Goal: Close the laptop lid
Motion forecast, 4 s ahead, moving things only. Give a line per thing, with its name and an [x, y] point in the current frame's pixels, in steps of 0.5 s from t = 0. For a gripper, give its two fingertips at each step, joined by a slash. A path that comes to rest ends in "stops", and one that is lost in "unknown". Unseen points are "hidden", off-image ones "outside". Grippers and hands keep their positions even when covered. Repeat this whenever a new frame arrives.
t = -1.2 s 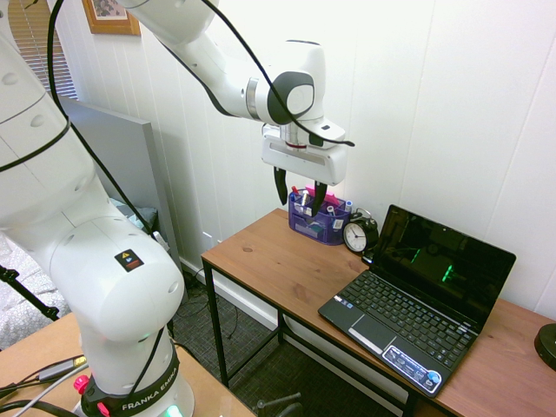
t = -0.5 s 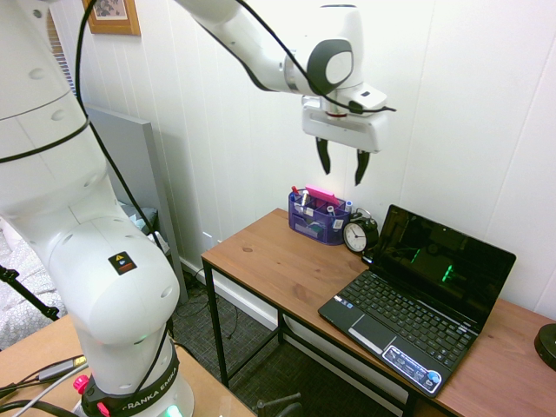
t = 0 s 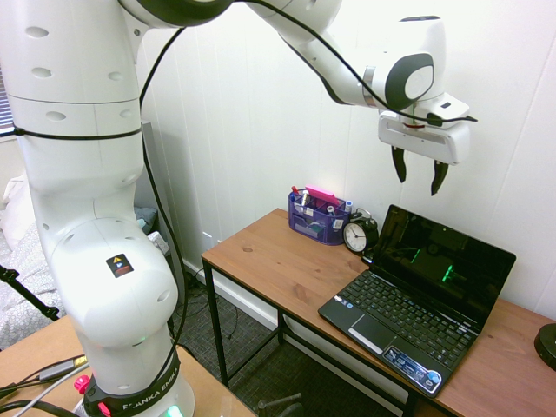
black laptop: [420, 300] [420, 300] [420, 300] [420, 300] [419, 300] [415, 303] [407, 314] [400, 328] [399, 329]
gripper: [435, 191]/[406, 179] [465, 210]/[436, 196] [467, 230]/[446, 218] [461, 233]/[452, 227] [455, 233]/[455, 233] [442, 251]/[442, 251] [430, 278]/[430, 278] [420, 318]/[420, 318] [417, 340]/[417, 340]

